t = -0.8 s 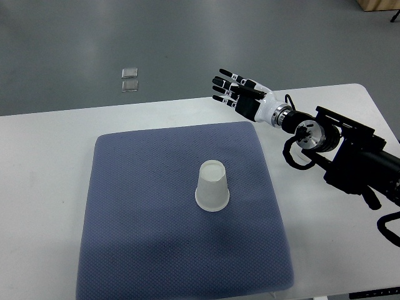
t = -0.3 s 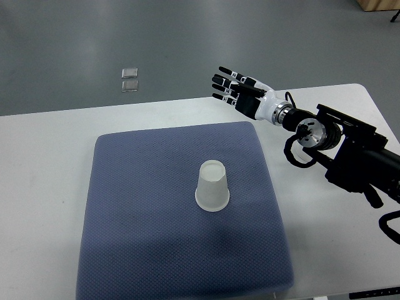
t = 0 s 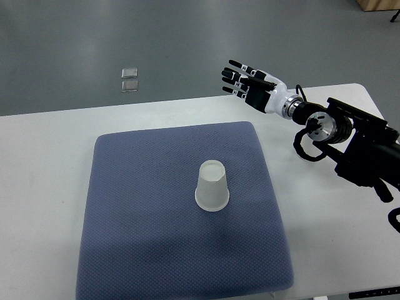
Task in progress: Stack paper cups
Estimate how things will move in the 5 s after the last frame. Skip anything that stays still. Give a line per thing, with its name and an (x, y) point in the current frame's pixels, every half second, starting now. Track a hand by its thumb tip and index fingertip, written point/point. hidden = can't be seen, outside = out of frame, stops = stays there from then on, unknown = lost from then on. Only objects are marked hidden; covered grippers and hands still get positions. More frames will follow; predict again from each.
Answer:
white paper cup: (313, 141) (313, 141) (313, 141) (313, 141) (313, 141) (313, 141) (312, 141) (270, 141) (230, 142) (203, 150) (207, 156)
black and white robot hand: (223, 73)/(229, 61) (234, 69)/(237, 51) (243, 102)/(230, 65) (302, 132)/(280, 95) (322, 144)/(304, 110) (318, 150)/(303, 119) (313, 144)/(304, 127) (277, 143)/(259, 126) (241, 144)/(216, 128) (215, 152)/(187, 138) (219, 160)/(190, 147)

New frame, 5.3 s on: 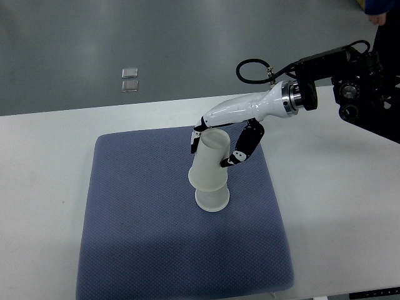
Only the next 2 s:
white paper cup: (209, 161) (211, 180) (212, 184) stops
black and white robot hand: (221, 164)/(193, 152) (231, 171)/(184, 144) (225, 151)/(183, 113) (221, 105)/(215, 73) (230, 96)/(234, 84)

